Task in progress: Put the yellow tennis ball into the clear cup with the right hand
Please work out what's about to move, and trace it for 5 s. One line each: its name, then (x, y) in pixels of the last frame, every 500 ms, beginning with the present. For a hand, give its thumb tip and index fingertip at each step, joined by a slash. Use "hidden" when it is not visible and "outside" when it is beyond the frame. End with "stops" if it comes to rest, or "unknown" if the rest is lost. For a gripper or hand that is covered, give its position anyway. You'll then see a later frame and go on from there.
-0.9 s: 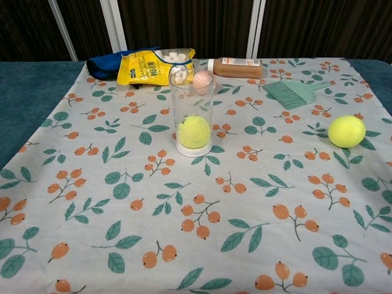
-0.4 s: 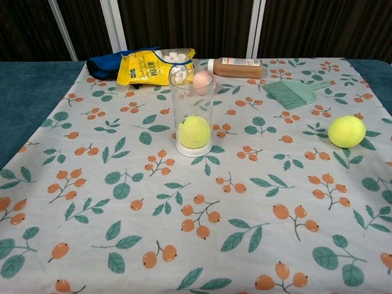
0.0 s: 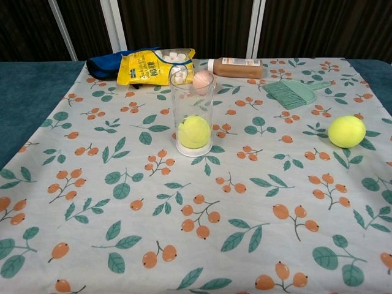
yellow tennis ball: (347, 132) (347, 132) (347, 132) (347, 132) (347, 132) (347, 132) (346, 129) (345, 114) (319, 44) (249, 23) (197, 42)
right robot hand: outside outside (374, 118)/(352, 62) (350, 126)/(332, 79) (353, 139)/(335, 94) (351, 146)/(335, 110) (345, 146)/(332, 117) (341, 132)/(331, 103) (315, 66)/(310, 28) (245, 46)/(242, 5) (195, 64)/(188, 21)

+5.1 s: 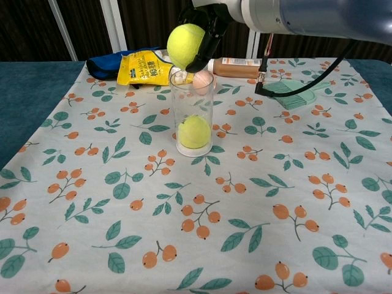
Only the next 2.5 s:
yellow tennis ball: (188, 47) (189, 72) (192, 104) stops
right robot hand: (186, 69)/(179, 26) (187, 91)/(176, 54) (195, 81)/(179, 44) (257, 23)/(251, 0) outside outside

